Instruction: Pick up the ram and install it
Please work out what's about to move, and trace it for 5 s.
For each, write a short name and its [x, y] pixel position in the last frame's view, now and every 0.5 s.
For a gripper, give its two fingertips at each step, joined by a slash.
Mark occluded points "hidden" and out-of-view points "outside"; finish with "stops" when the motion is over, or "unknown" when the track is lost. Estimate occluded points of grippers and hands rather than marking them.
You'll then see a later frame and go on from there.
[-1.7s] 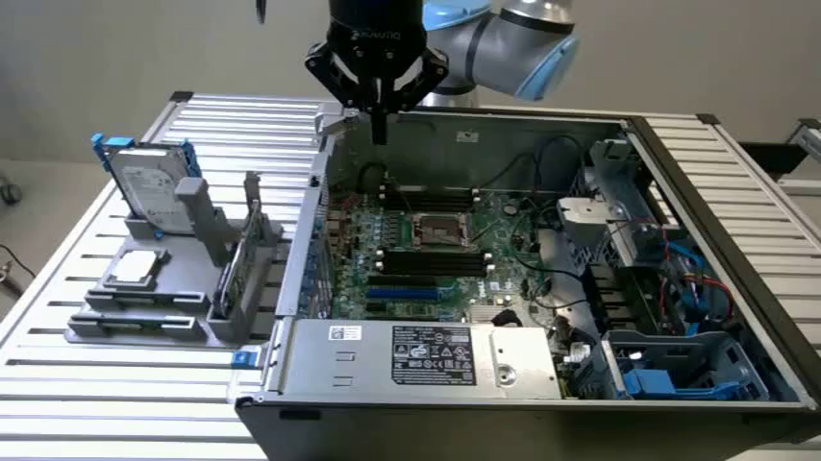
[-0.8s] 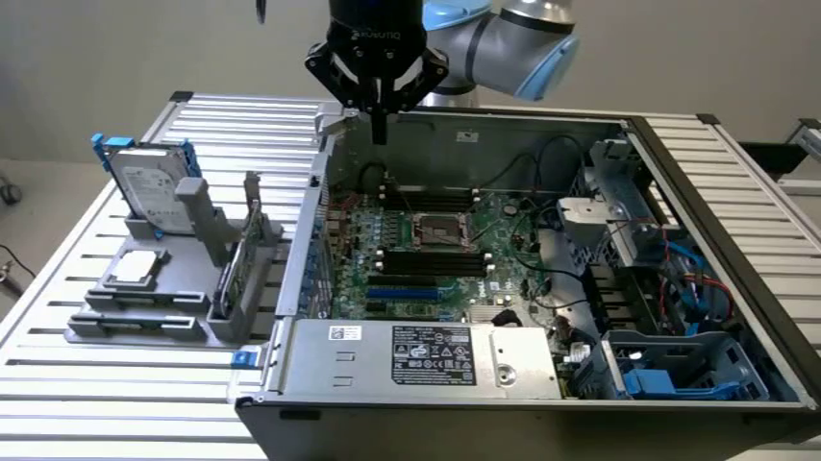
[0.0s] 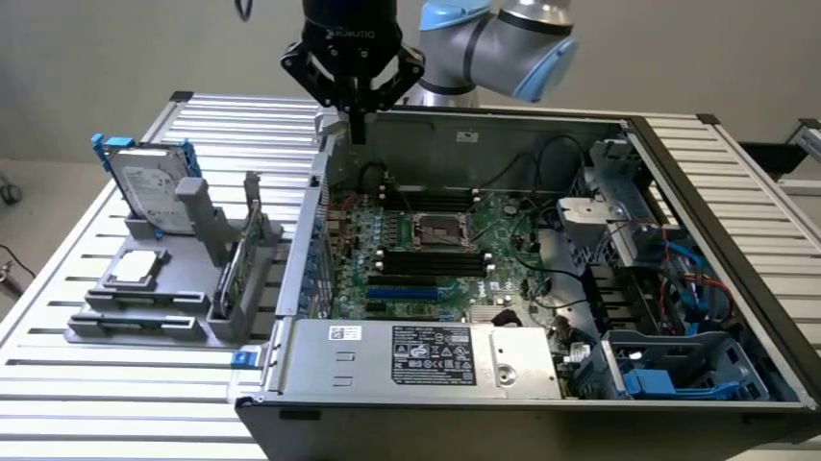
gripper: [364, 136]/[363, 136] [342, 136]/[341, 136] [320, 136]/[319, 136] [298, 135]/[297, 135] [276, 135]/[275, 135] [254, 136]/[253, 136] [231, 136]/[231, 136] [209, 136]/[209, 136] [188, 137]/[188, 137] [173, 139]/[172, 139] [157, 142]/[156, 142]

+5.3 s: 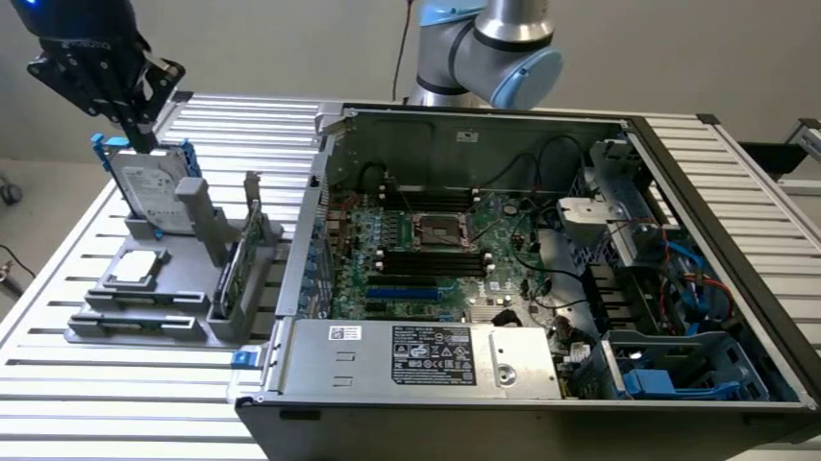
gripper: [148, 145]/[148, 145] [139, 155]/[138, 155] [130, 164]/[129, 164] [121, 173]/[120, 173] [113, 181]/[112, 181] [105, 189]/[105, 189] [100, 194]/[99, 194] [98, 197]/[98, 197] stops

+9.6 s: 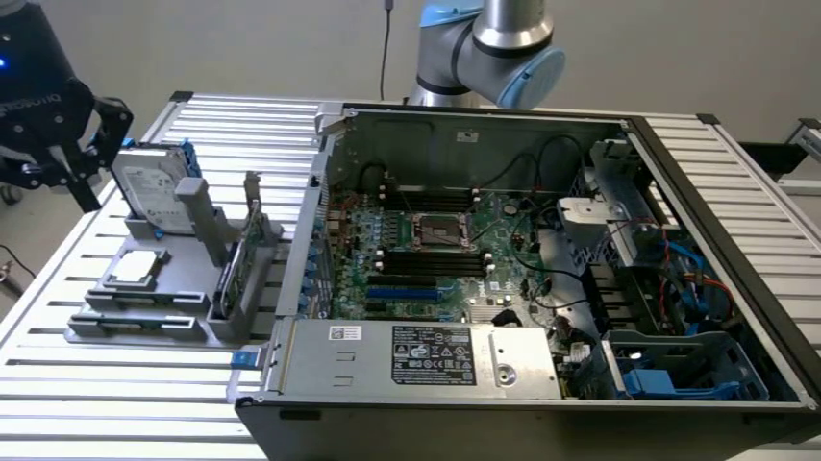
gripper: [89, 205]/[89, 205] [89, 206]/[89, 206] [89, 206]/[89, 207] [89, 207]/[89, 208] [89, 208]/[89, 208] [90, 209]/[89, 209] [90, 210]/[90, 210] [92, 212]/[91, 212] [93, 214]/[93, 215] [98, 215]/[91, 223] [101, 218]/[88, 233]

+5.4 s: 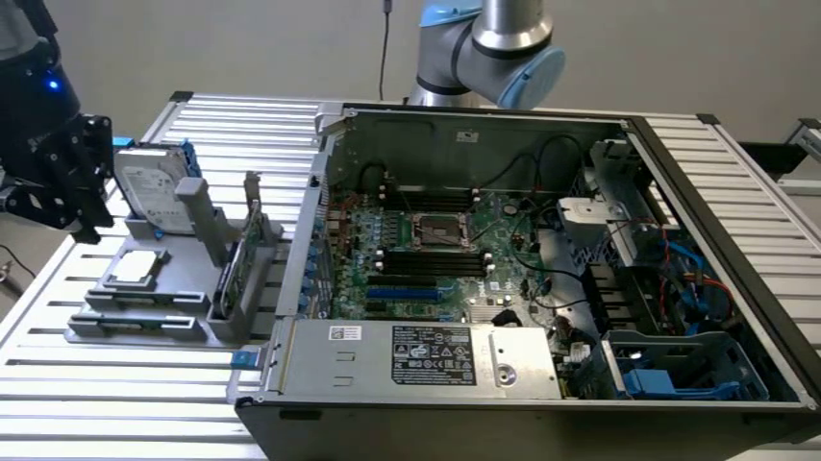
gripper: [101, 224]/[89, 240] [102, 231]/[88, 248] [103, 236]/[86, 258] [101, 244]/[86, 266] [99, 253]/[83, 275] [95, 264]/[79, 286] [94, 274]/[78, 297] [97, 281]/[82, 304] [101, 286]/[87, 309] [105, 291]/[92, 314] [110, 296]/[97, 319]

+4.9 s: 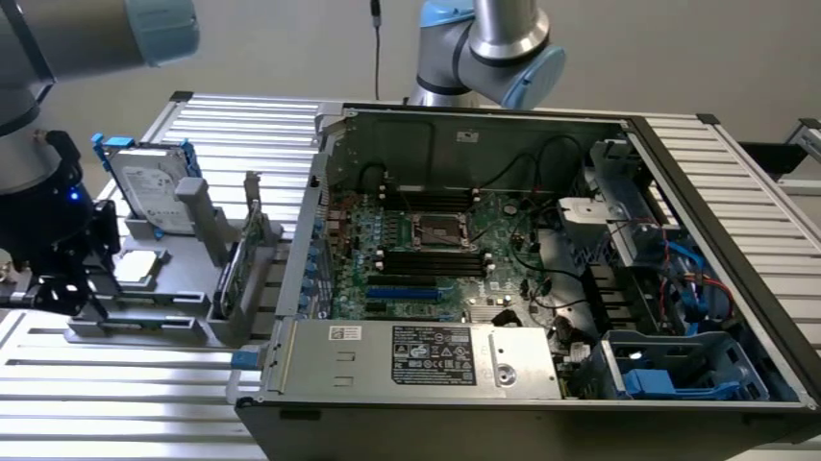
gripper: [109, 295]/[95, 318] [115, 300]/[102, 322] [121, 304]/[109, 327] [125, 308]/[113, 330] [129, 309]/[117, 331] [132, 309]/[121, 331] [135, 311]/[124, 333] stops

